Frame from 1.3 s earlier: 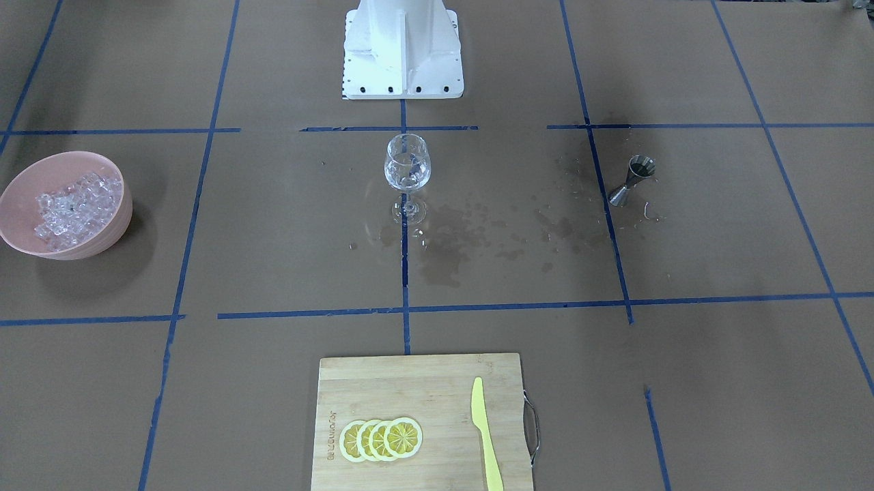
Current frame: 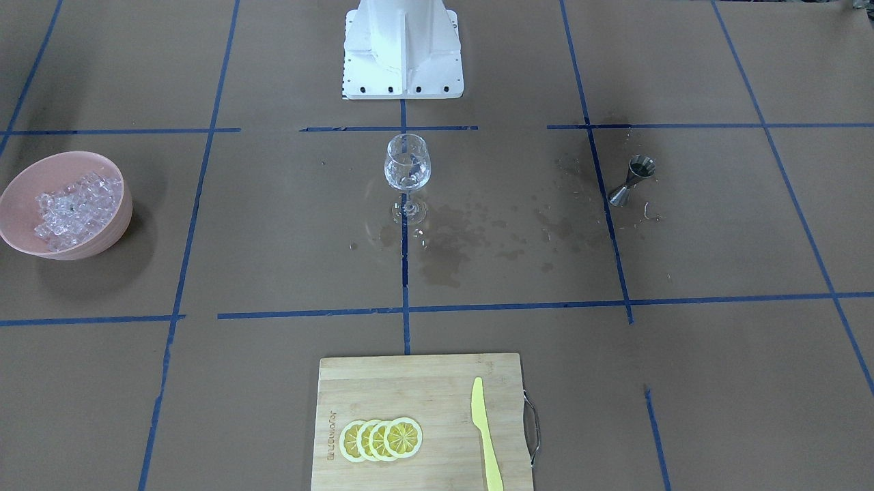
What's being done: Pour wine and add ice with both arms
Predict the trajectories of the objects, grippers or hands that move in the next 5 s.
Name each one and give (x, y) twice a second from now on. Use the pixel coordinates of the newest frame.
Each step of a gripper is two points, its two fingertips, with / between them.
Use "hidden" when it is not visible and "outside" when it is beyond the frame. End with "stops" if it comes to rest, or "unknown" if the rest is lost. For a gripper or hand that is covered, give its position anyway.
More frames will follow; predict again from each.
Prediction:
robot's left gripper: outside (873, 193)/(816, 164) (780, 195)/(732, 170) (737, 176)/(692, 149) (709, 174)/(663, 152) (677, 161)/(630, 145) (667, 155)/(622, 141) (659, 163)/(615, 151) (648, 175)/(606, 165) (652, 179)/(610, 172) (663, 182)/(618, 176)

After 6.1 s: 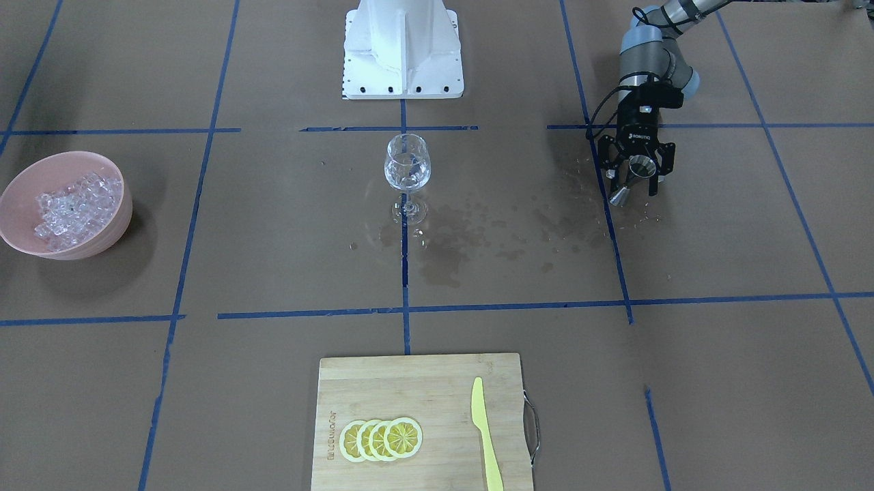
steel jigger: (631, 181) (633, 181) (624, 176) (607, 166) (580, 158) (534, 154) (488, 149) (462, 149) (452, 152) stops
robot's left gripper: (652, 197)/(617, 193) (639, 199)/(625, 198) (633, 197)/(622, 195) (614, 184)/(603, 182) (570, 180)/(558, 177) (514, 169)/(502, 167) (476, 169)/(463, 168) (469, 173)/(458, 174) (455, 173)/(446, 174) (449, 174)/(442, 176) (448, 169)/(444, 173)

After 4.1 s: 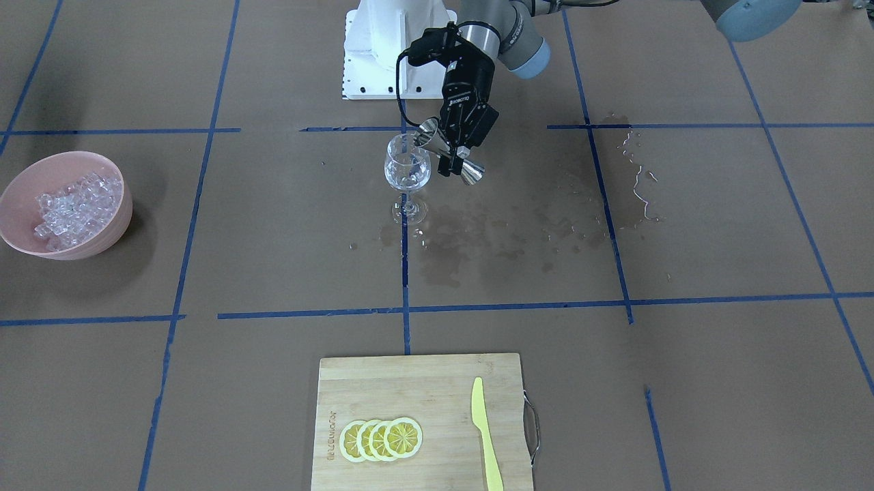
steel jigger: (451, 153) (450, 152) (450, 151) (449, 150) (451, 146) (468, 144) (534, 151) (600, 158) (649, 162) (692, 166) (691, 167)
robot's left gripper: (454, 173)/(445, 175) (448, 174)/(442, 176) (448, 169)/(444, 173) (450, 168)/(448, 172) (453, 162)/(454, 168) (457, 157)/(457, 163) (522, 165)/(513, 169) (605, 178)/(593, 178) (672, 182)/(660, 180) (702, 189)/(691, 187) (699, 191)/(688, 190)

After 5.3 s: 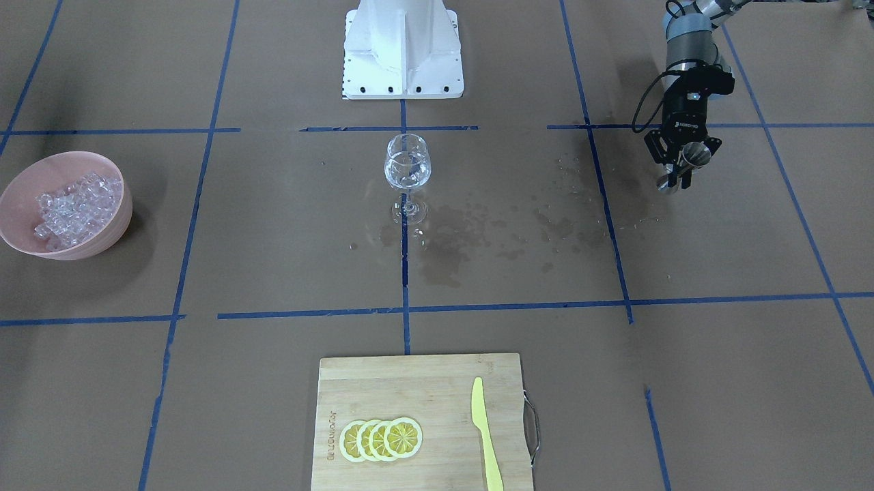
steel jigger: (683, 168) (678, 168) (673, 169) (668, 169) stops
robot's left gripper: (685, 188)/(674, 187) (670, 187)/(659, 185) (668, 188)/(658, 186) (668, 189)/(658, 187) (667, 189)/(657, 187) (666, 189)/(656, 187) (665, 189)/(655, 187) (669, 189)/(651, 186) (672, 189)/(644, 182) (677, 182)/(635, 169) (683, 172)/(641, 158)

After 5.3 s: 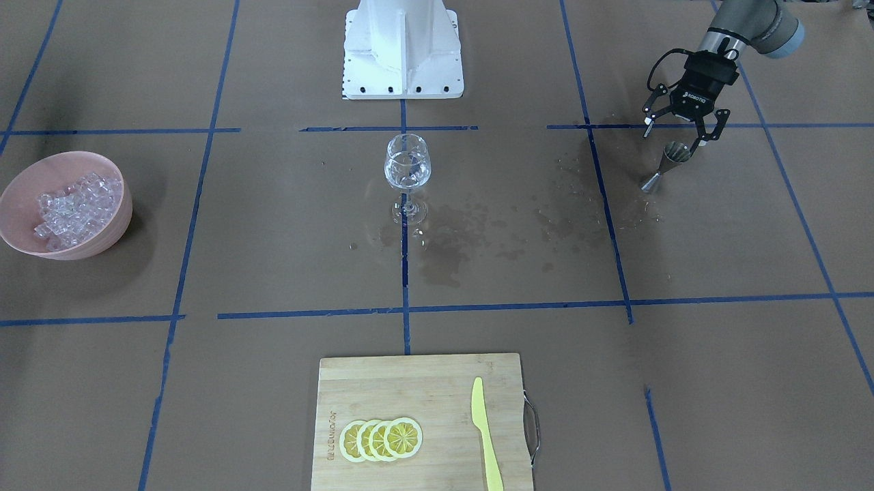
clear ice cube: (98, 198) (98, 198) (98, 198) (98, 198) (98, 198) (98, 198) (99, 198) (101, 198) (102, 198) (186, 179) (280, 157)
robot's left gripper: (686, 158)/(645, 141) (715, 153)/(673, 136) (761, 179)/(713, 164) (800, 204)/(748, 187) (817, 226)/(764, 206) (821, 223)/(767, 204) (821, 219)/(768, 201) (821, 206)/(767, 187) (803, 198)/(753, 179) (804, 196)/(751, 178) (854, 189)/(795, 173)
robot's right gripper: outside outside outside (41, 173)/outside (80, 190)/(31, 201) (85, 205)/(43, 212) (75, 208)/(58, 211) (82, 196)/(70, 199) (109, 195)/(97, 198) (221, 180)/(209, 183) (352, 151)/(340, 153)

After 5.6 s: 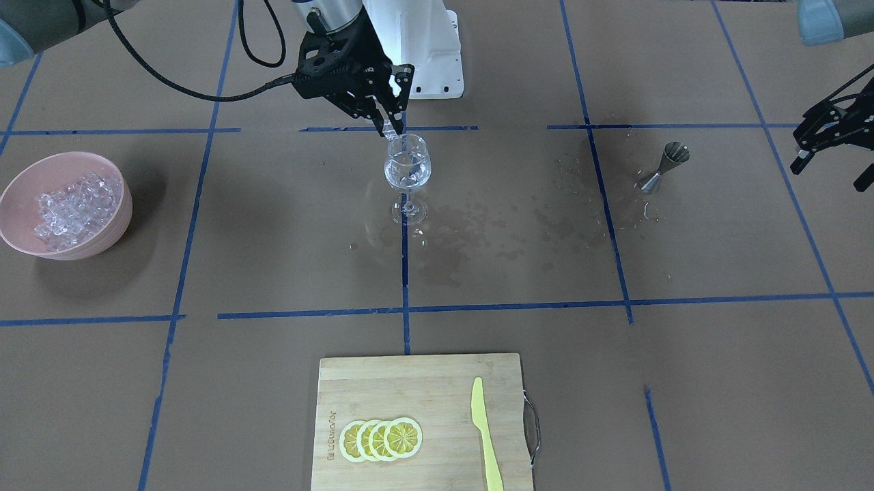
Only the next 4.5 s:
clear ice cube: (391, 132) (396, 144) (401, 156) (407, 168) stops
robot's left gripper: (856, 188)/(797, 172) (856, 188)/(796, 172) (857, 188)/(797, 172) (864, 188)/(803, 173) outside/(832, 178) outside/(823, 160) (856, 167)/(804, 146) (854, 151)/(810, 134) outside/(866, 143) outside
robot's right gripper: (402, 131)/(390, 134) (415, 137)/(402, 139) (428, 137)/(386, 142) (358, 148)/(305, 151) (230, 186)/(173, 189) (51, 207)/outside outside outside outside outside

